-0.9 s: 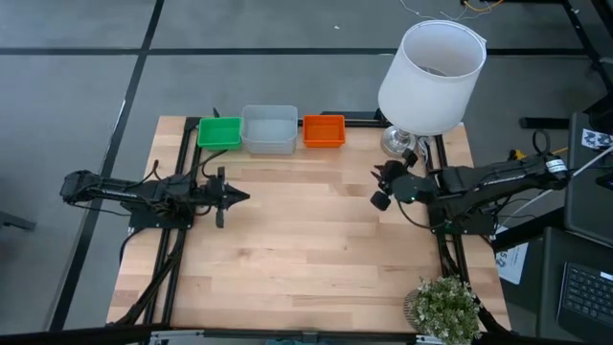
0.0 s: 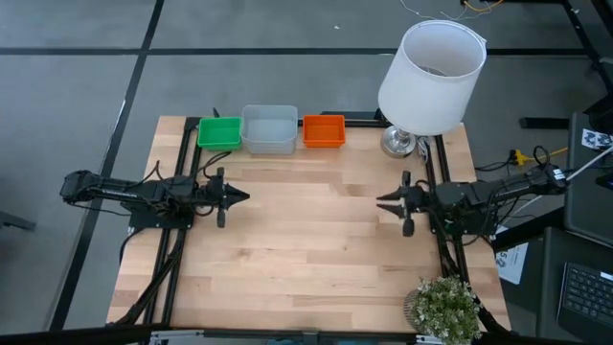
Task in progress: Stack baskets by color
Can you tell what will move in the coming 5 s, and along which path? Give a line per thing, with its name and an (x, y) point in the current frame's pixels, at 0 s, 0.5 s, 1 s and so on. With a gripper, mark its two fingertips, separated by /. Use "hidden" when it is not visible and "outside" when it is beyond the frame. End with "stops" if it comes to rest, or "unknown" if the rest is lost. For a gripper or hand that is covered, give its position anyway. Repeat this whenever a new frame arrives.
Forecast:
robot's right gripper: (376, 204)/(376, 198) (377, 212)/(376, 206) (377, 217)/(377, 212) (378, 221)/(377, 215) (378, 221)/(377, 215) (378, 220)/(377, 215) (385, 209)/(384, 203) stops

